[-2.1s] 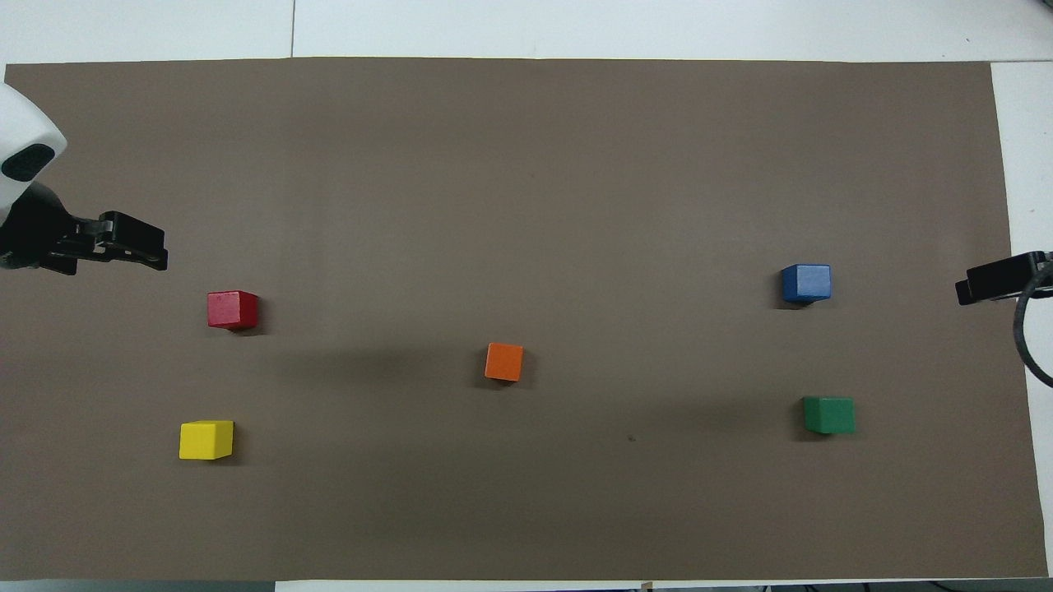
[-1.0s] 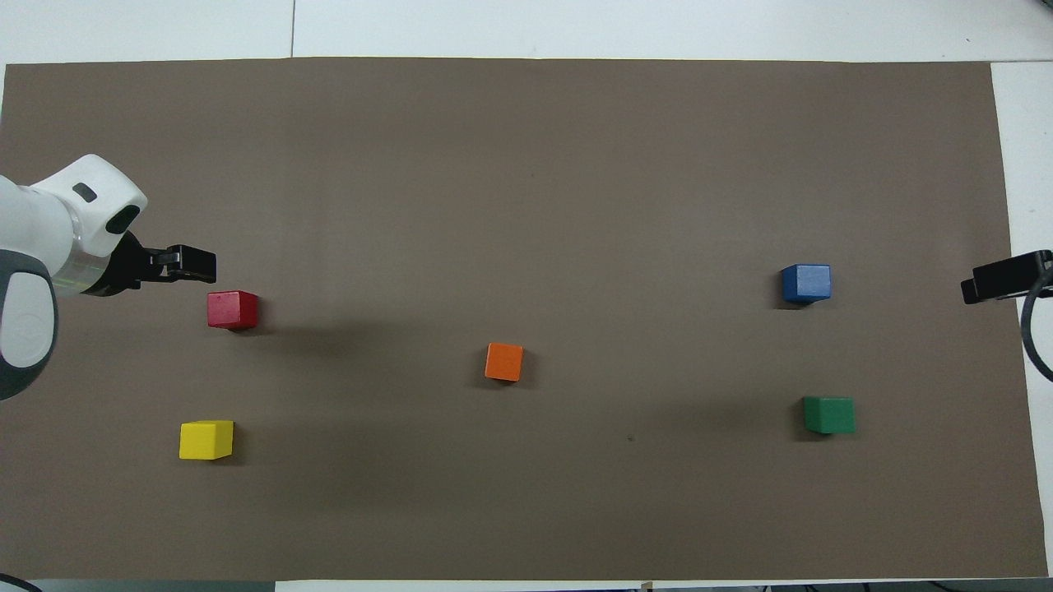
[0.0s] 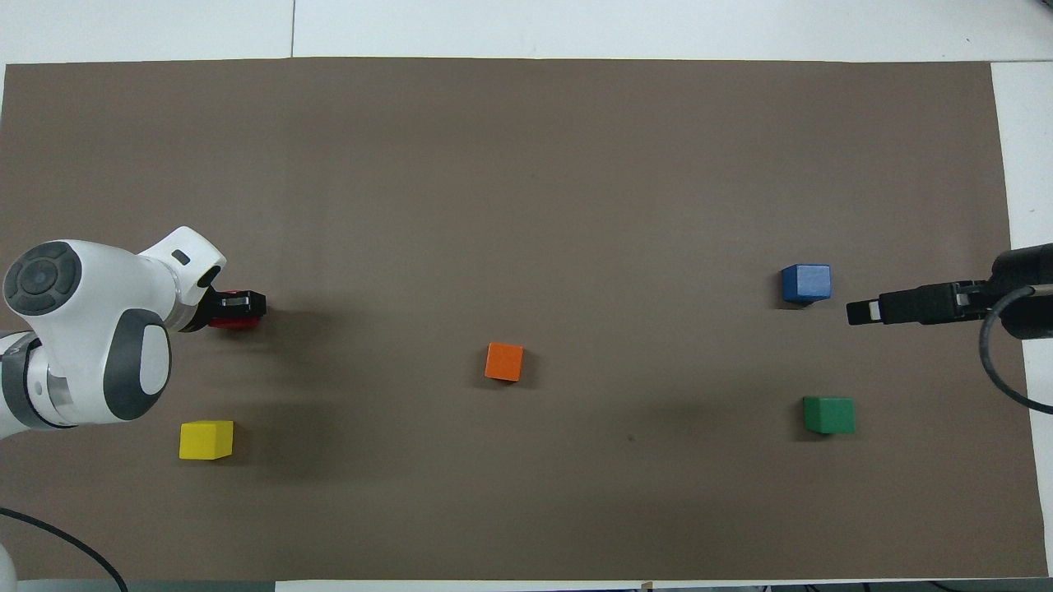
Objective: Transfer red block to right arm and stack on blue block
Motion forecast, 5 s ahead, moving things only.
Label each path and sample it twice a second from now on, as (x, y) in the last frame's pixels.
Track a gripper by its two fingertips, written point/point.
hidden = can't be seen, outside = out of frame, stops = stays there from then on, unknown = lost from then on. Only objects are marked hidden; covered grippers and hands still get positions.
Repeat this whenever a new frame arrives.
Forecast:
red block: (232, 309) (230, 308) (275, 335) (467, 378) (568, 380) (617, 405) (625, 411) (614, 410) (603, 399) (633, 371) (683, 351)
robot's left gripper: (253, 305)/(207, 310) (248, 298)/(213, 311) (294, 309)/(266, 345) (483, 355)/(468, 407) (573, 344)/(580, 400) (623, 377)/(635, 432) (624, 381)/(635, 435) (597, 355)/(616, 435) (433, 266)/(446, 356) (301, 270)/(280, 344) (181, 261)/(115, 305)
robot's right gripper: (902, 310)/(851, 313) (808, 315)/(810, 322) (735, 332)/(786, 334) (669, 357)/(745, 354) (632, 395)/(715, 385) (587, 398)/(669, 385) (588, 400)/(637, 392) (577, 398)/(623, 393) (573, 389)/(619, 385) (599, 354)/(645, 345) (652, 342)/(684, 327)

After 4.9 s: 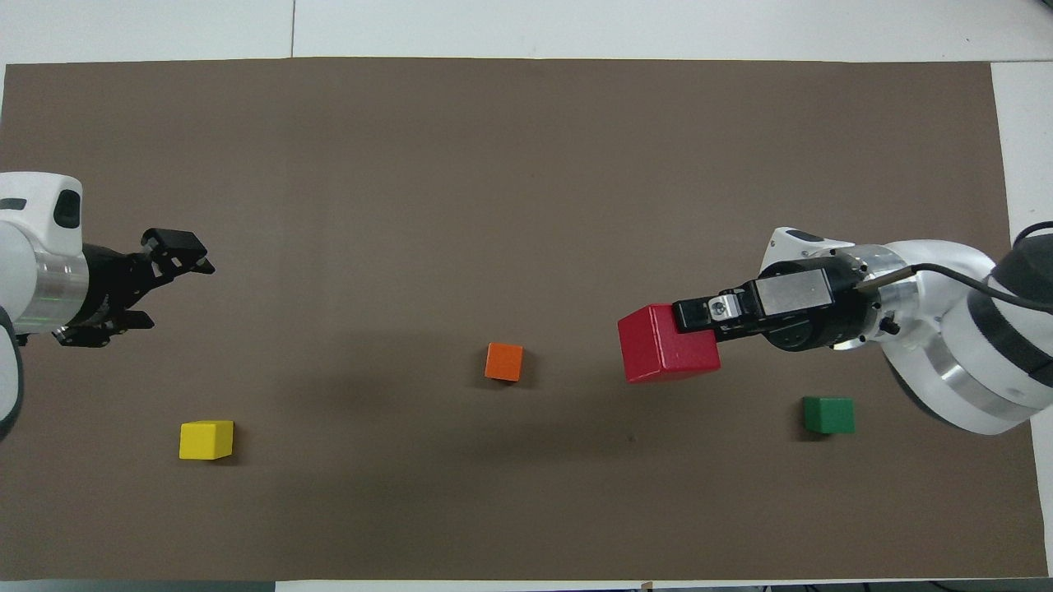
red block: (668, 342) (737, 384) (835, 365) (846, 325) (846, 293) (831, 283) (821, 280) stops
robot's left gripper: (200, 263)/(143, 314) (159, 246)/(77, 267) (173, 257)/(89, 270) (193, 280)/(109, 289) (200, 275)/(119, 285) (197, 268)/(114, 277) (188, 254)/(102, 264) (182, 251)/(95, 261) (173, 253)/(85, 263) stops
robot's right gripper: (636, 334)/(672, 319) (720, 368)/(721, 366) (844, 347)/(807, 353) (871, 304)/(826, 307) (864, 281)/(823, 279) (851, 274)/(813, 271) (839, 269)/(803, 266) (845, 271)/(803, 266) (862, 267)/(800, 260) (940, 225)/(864, 232) (1029, 273)/(935, 281)

